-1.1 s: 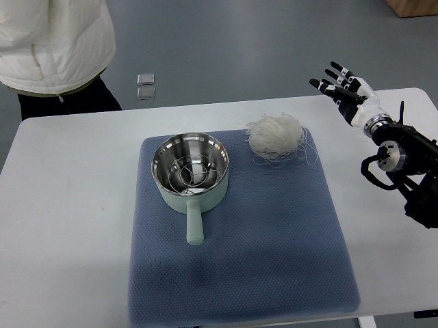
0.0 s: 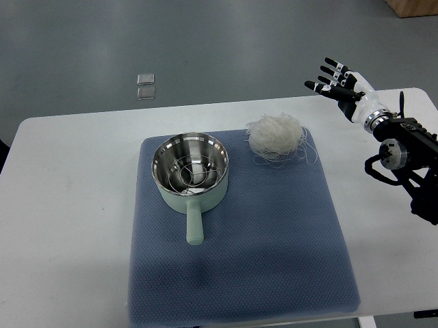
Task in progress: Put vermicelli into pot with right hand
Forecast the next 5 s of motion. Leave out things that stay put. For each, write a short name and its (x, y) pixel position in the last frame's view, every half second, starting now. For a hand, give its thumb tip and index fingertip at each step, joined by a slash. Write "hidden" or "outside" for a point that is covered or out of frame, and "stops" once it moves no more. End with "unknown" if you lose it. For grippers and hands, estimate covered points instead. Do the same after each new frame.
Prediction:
white vermicelli bundle: (276, 137) (276, 137) (276, 137) (276, 137) (276, 137) (267, 116) (226, 96) (165, 128) (170, 171) stops
right robot hand: (306, 84)/(326, 60) (292, 100)/(299, 68) (278, 116)/(271, 76) (275, 137)/(254, 96) (281, 149)/(259, 117) (267, 118)/(257, 90) (224, 94)/(217, 63) (162, 125)/(149, 90) (189, 126)/(155, 75) (261, 84)/(265, 44) (299, 81)/(319, 56)

